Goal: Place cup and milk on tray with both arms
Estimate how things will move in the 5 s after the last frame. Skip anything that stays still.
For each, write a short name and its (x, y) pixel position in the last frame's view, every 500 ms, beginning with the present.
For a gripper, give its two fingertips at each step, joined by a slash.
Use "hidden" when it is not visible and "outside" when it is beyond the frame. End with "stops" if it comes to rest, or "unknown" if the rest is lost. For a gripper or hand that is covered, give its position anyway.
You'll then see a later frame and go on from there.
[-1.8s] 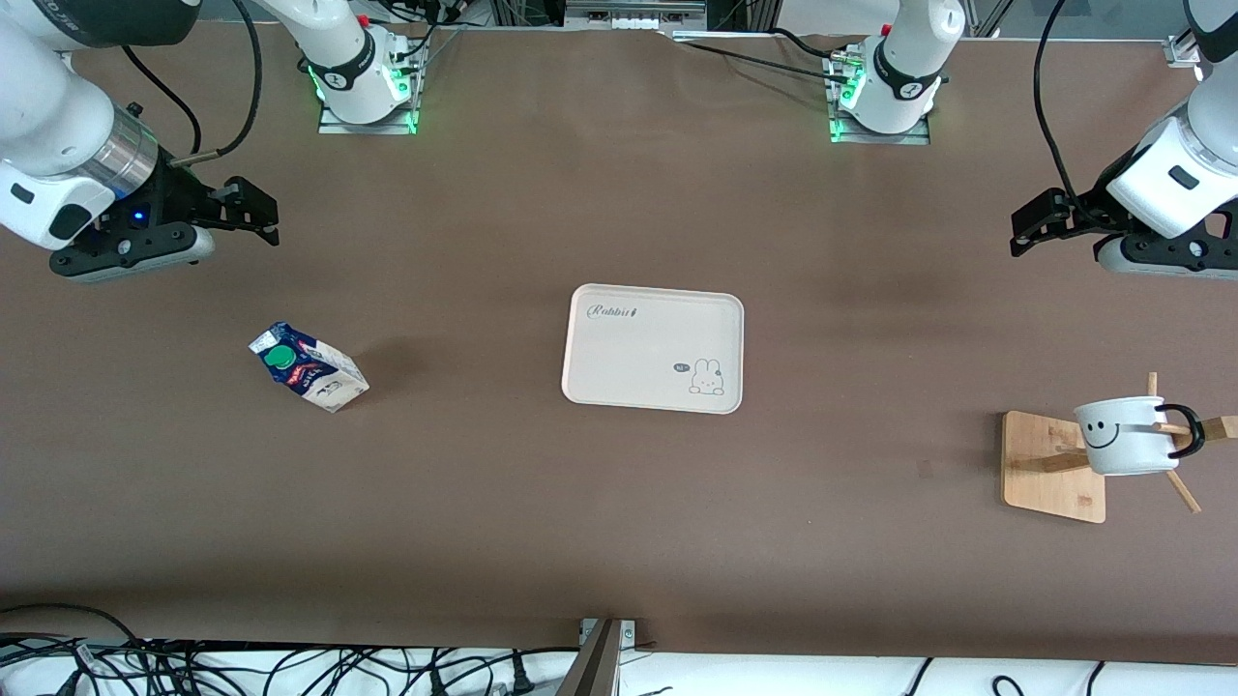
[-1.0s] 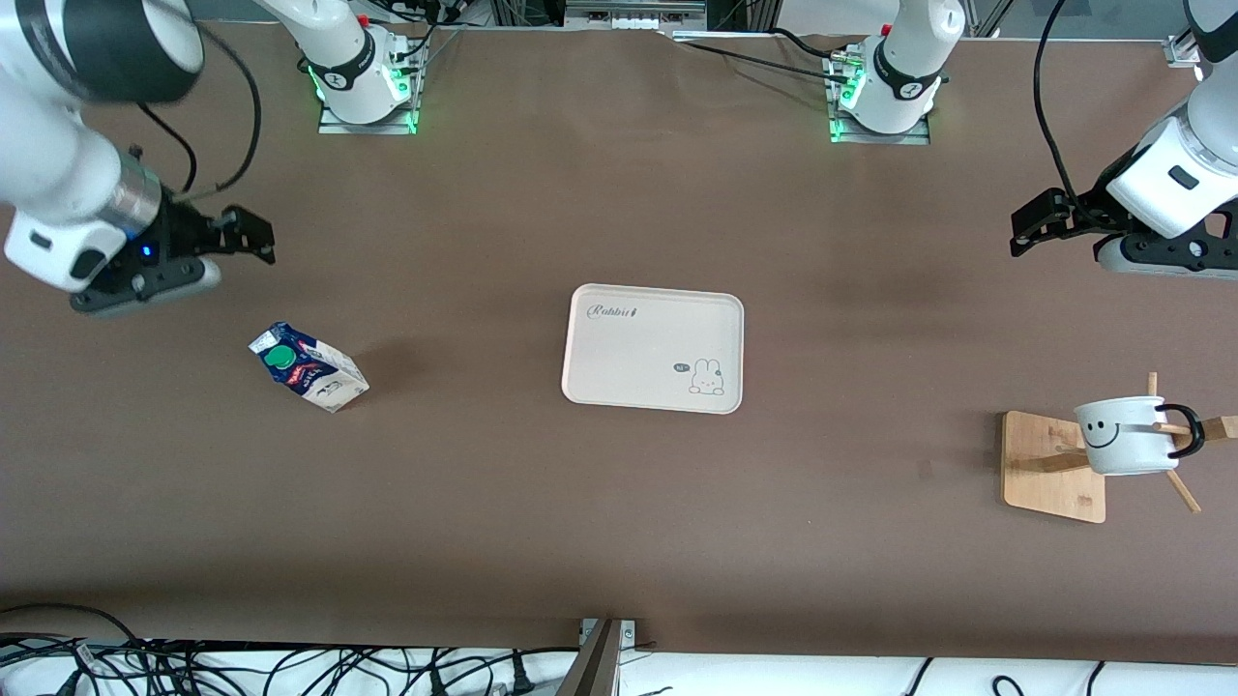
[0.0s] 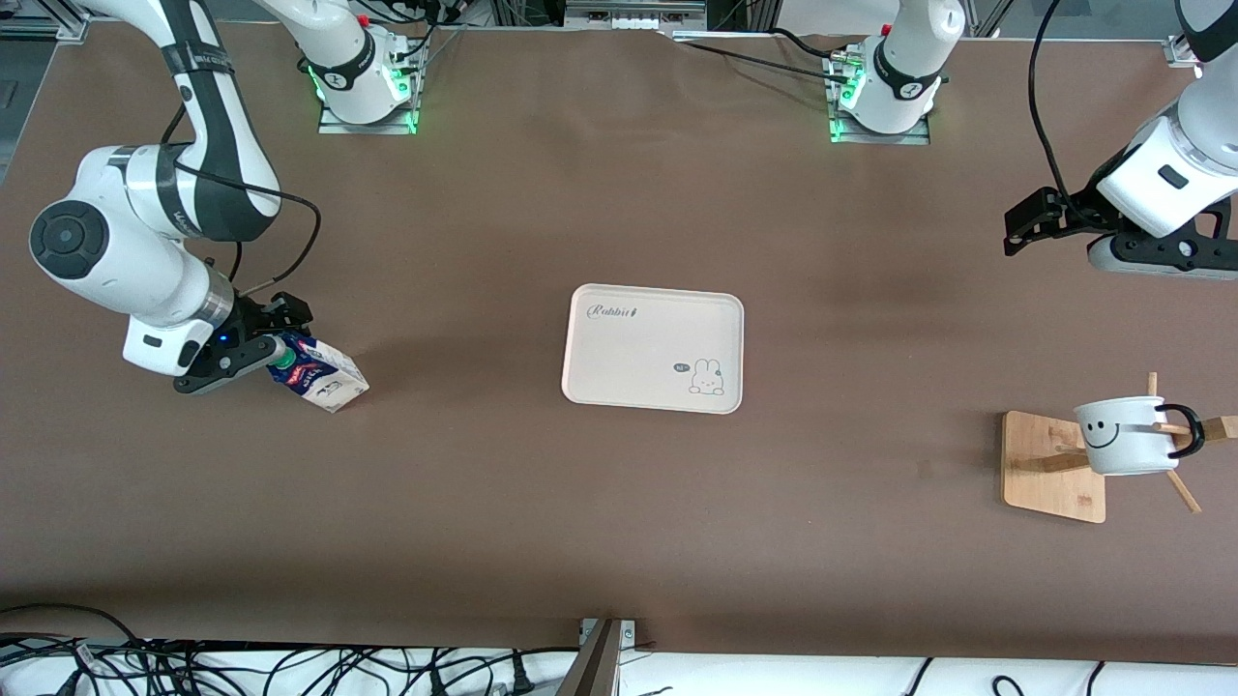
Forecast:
blue and white milk carton: (311, 367) (311, 367) (335, 364) (413, 345) (553, 313) (605, 309) (598, 313) stops
robot's left gripper: (1009, 249)/(1085, 255) (1009, 249)/(1085, 255) (1009, 249)/(1085, 255) (1008, 249)/(1084, 255) (1008, 249)/(1084, 255) (1008, 249)/(1084, 255) (1007, 259)/(1080, 258) (992, 271)/(1057, 267) (993, 277)/(1058, 272) (1021, 323)/(1084, 310) (1055, 350)/(1111, 332)
robot's right gripper: (249, 358)/(304, 332) (261, 361)/(306, 339) (283, 357)/(305, 347) (372, 327)/(396, 321) (550, 274)/(574, 272) (584, 287)/(607, 286) (581, 296)/(604, 295) (572, 302)/(612, 301) (496, 310)/(559, 312) (333, 296)/(404, 284) (196, 260)/(270, 243)

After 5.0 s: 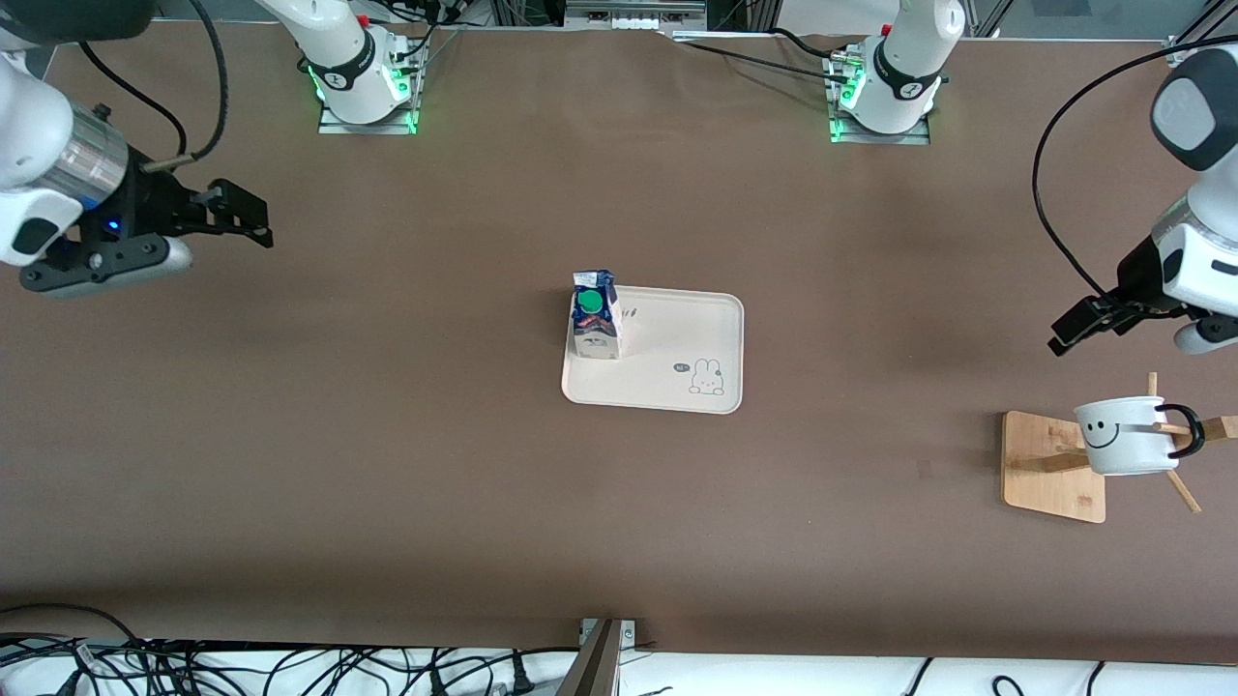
white smiley mug: (1134, 435) (1134, 435) (1134, 435) (1134, 435) (1136, 444) (1137, 450) (1121, 446) (1094, 438) (1033, 379) (943, 300) (836, 273)
robot's left gripper: (1055, 350)/(1111, 332) (1080, 388)/(1128, 367) (1079, 409)/(1109, 385) (1083, 438)/(1113, 416) (1089, 441)/(1108, 426) (1094, 438)/(1097, 436) (1084, 430)/(1087, 428) (1062, 419)/(1067, 418) (993, 352)/(998, 352) (921, 233)/(927, 235) (822, 236)/(828, 237)
robot's right gripper: (196, 260)/(270, 243) (183, 261)/(258, 244) (166, 279)/(245, 264) (182, 286)/(260, 269) stops

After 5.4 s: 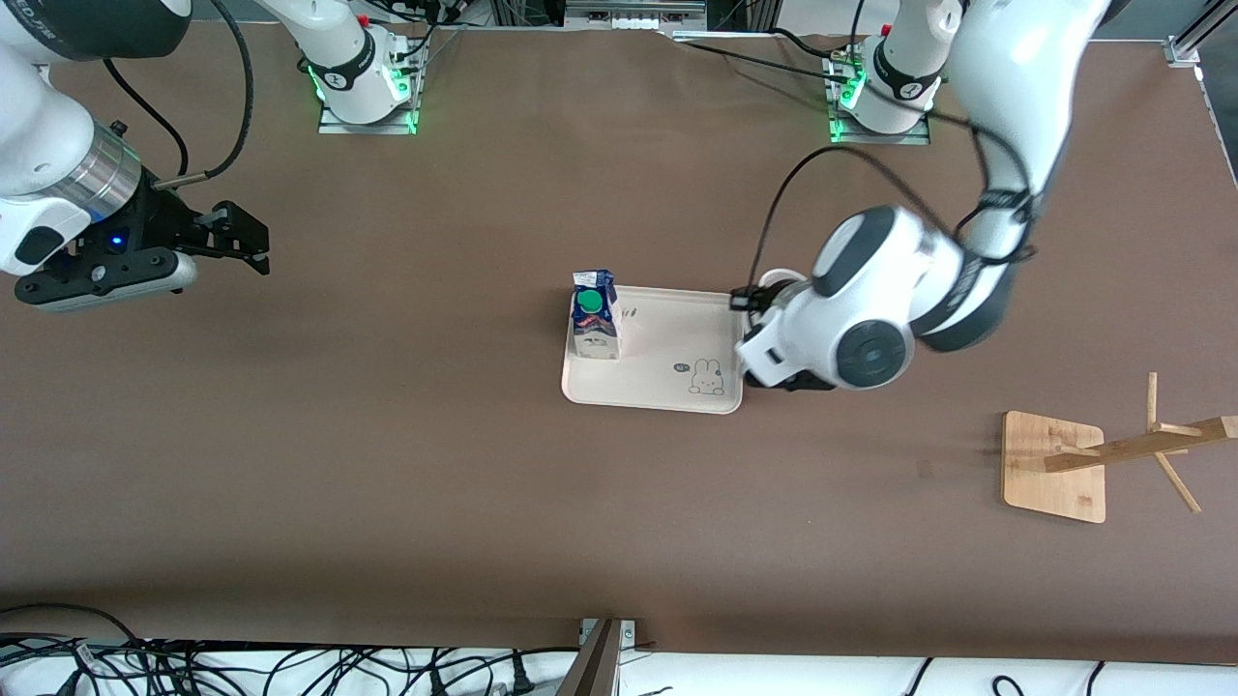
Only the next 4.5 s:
white smiley mug: (780, 304) (741, 315) (720, 321) stops
robot's left gripper: (755, 289)/(761, 290) (700, 307)/(705, 307) (691, 305)/(698, 305) (677, 311)/(720, 311) (746, 331)/(803, 326) (916, 337)/(984, 326) (1033, 327)/(1113, 333) (1049, 253)/(1128, 259) (1040, 249)/(1116, 256) (1034, 256)/(1110, 263)

